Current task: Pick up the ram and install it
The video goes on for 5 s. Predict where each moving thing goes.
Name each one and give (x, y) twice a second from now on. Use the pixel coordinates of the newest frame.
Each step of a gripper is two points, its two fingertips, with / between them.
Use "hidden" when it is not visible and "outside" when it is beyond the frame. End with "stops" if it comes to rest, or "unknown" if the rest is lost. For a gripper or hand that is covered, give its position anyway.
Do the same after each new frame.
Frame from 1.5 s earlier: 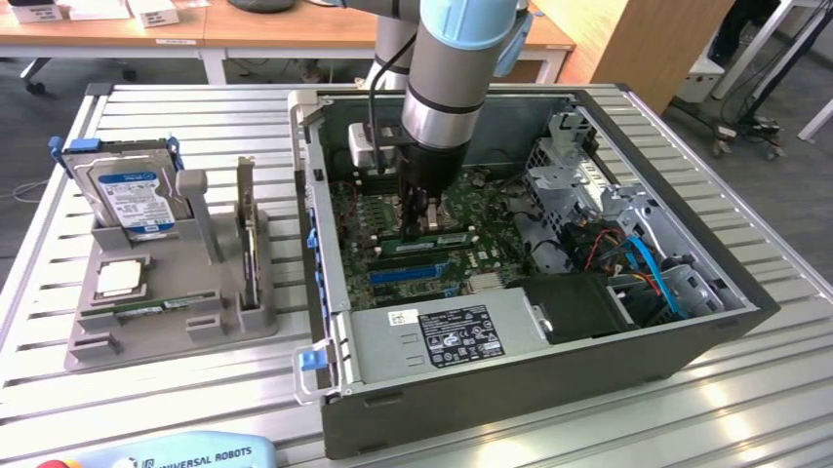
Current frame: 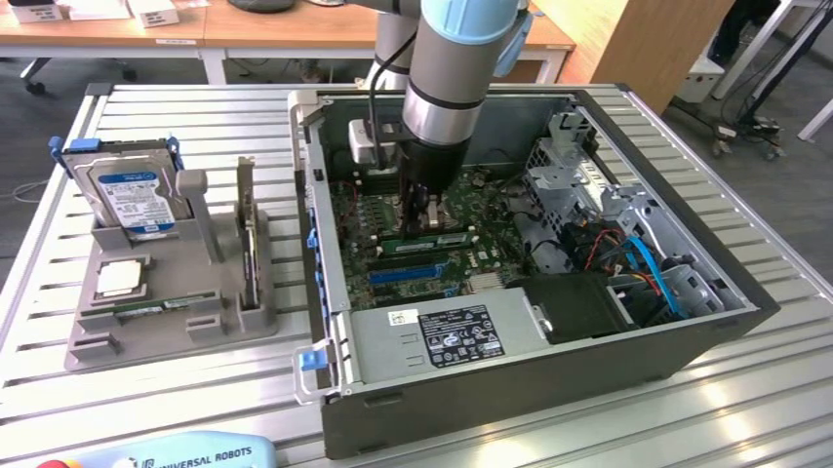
gripper: (408, 237)/(408, 237) (409, 232)/(409, 232) (410, 228)/(410, 228) (411, 225)/(411, 225) (411, 225)/(411, 225) (421, 224)/(421, 224) (429, 223)/(429, 223) (435, 222)/(435, 222) stops

